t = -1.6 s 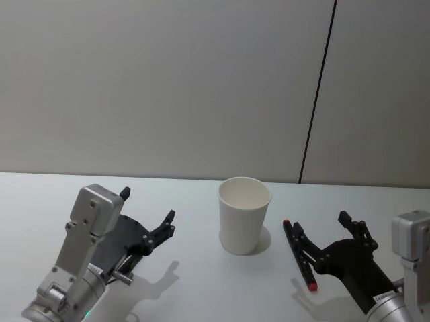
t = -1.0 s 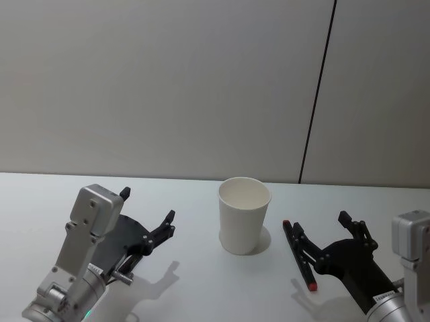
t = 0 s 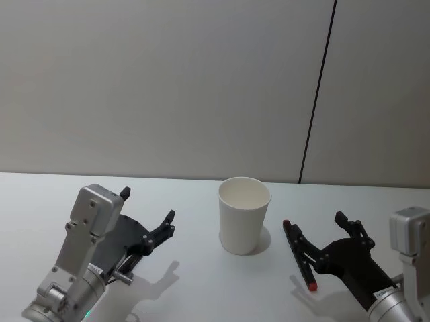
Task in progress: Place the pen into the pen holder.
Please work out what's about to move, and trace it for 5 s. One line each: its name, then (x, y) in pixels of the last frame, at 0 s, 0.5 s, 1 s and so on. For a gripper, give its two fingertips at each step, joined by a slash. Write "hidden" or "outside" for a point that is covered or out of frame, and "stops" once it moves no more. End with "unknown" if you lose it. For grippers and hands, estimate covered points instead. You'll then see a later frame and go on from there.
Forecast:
right gripper: (294, 227)/(339, 214) (295, 228)/(338, 215) (295, 230)/(337, 217) (296, 234)/(338, 220) (298, 244)/(341, 231) (294, 245)/(337, 234) (290, 246)/(333, 237) (286, 247)/(329, 240) (281, 248)/(324, 243) (280, 250)/(322, 247) (281, 249)/(320, 248)

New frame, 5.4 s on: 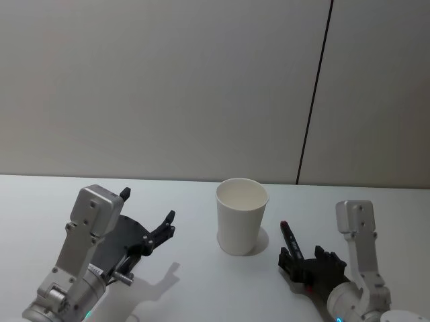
black marker with red ends: (296, 256) (296, 255) (293, 253) (292, 249) (295, 232) (299, 215) (325, 187) (318, 174) (289, 168) (264, 167) (249, 168)
right gripper: (284, 249)/(318, 248) (284, 250)/(312, 247) (285, 250)/(301, 247) (288, 249)/(299, 243) (292, 233)/(304, 227) (296, 217)/(308, 211) (320, 190)/(334, 184) (314, 178)/(328, 171) (286, 172)/(299, 164) (261, 170)/(273, 162) (246, 169)/(258, 161)

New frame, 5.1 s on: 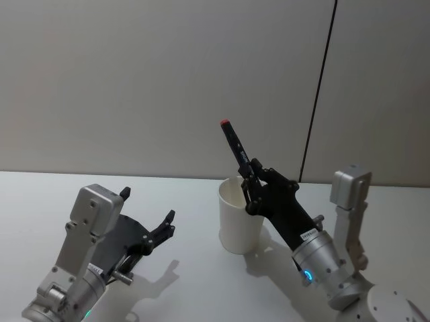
black marker with red ends: (246, 168) (241, 166) (240, 164) (237, 162) (234, 163) (232, 192) (232, 199) stops
right gripper: (243, 169)/(255, 161) (237, 167)/(250, 159) (235, 164)/(247, 156) (232, 162)/(245, 154) (229, 162)/(241, 155) (221, 161)/(245, 153) (231, 163)/(261, 156) (244, 166)/(281, 159) (259, 169)/(299, 163) (273, 182)/(315, 176) (287, 205)/(331, 196)

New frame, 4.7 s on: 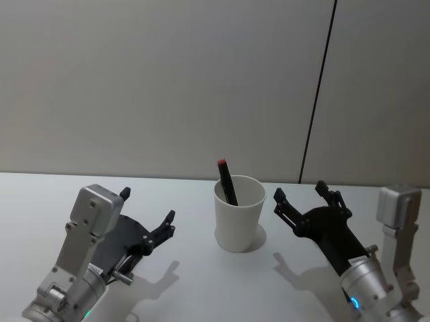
left gripper: (127, 189)/(172, 213) (127, 189)/(172, 213) (127, 189)/(172, 213) (128, 190)/(173, 213) (127, 200)/(169, 223) (119, 214)/(159, 236) (113, 224)/(151, 245) (108, 233)/(145, 253) (109, 238)/(144, 258) (110, 241)/(145, 261) (111, 241)/(146, 261)
right gripper: (279, 191)/(320, 183) (292, 215)/(337, 205) (296, 225)/(343, 213) stops

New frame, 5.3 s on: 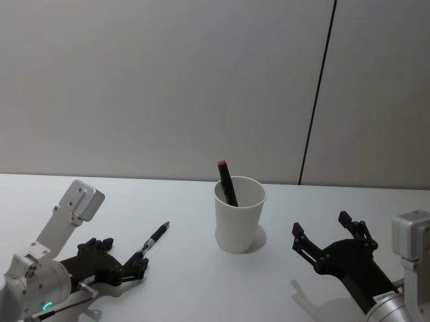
ballpoint pen with black grip: (143, 249) (143, 249) (143, 249) (143, 249) (143, 249) (143, 249) (144, 248) (145, 247) (142, 236) (136, 207) (143, 191)
left gripper: (112, 241)/(146, 260) (112, 241)/(146, 260) (114, 241)/(146, 260) (118, 242)/(147, 259) (122, 243)/(147, 259) (125, 245)/(146, 258) (127, 246)/(143, 256) (130, 247)/(141, 255) (129, 237)/(137, 244) (122, 212)/(131, 218) (128, 196)/(138, 202)

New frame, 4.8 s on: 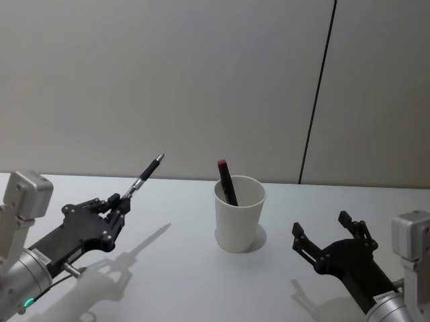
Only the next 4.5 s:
ballpoint pen with black grip: (132, 191) (159, 191) (184, 191) (192, 192) (200, 196) (208, 203) (211, 206) stops
left gripper: (118, 197)/(127, 202) (145, 194)/(154, 202) (169, 194)/(178, 203) (178, 194)/(186, 204) (185, 198)/(194, 208) (193, 205)/(202, 216) (196, 208)/(205, 219) stops
right gripper: (296, 225)/(343, 213) (296, 225)/(343, 213) (296, 225)/(343, 213) (296, 225)/(343, 213) (296, 225)/(343, 213) (296, 225)/(343, 213) (296, 226)/(342, 214) (294, 233)/(335, 222) (287, 235)/(321, 227) (272, 228)/(297, 225)

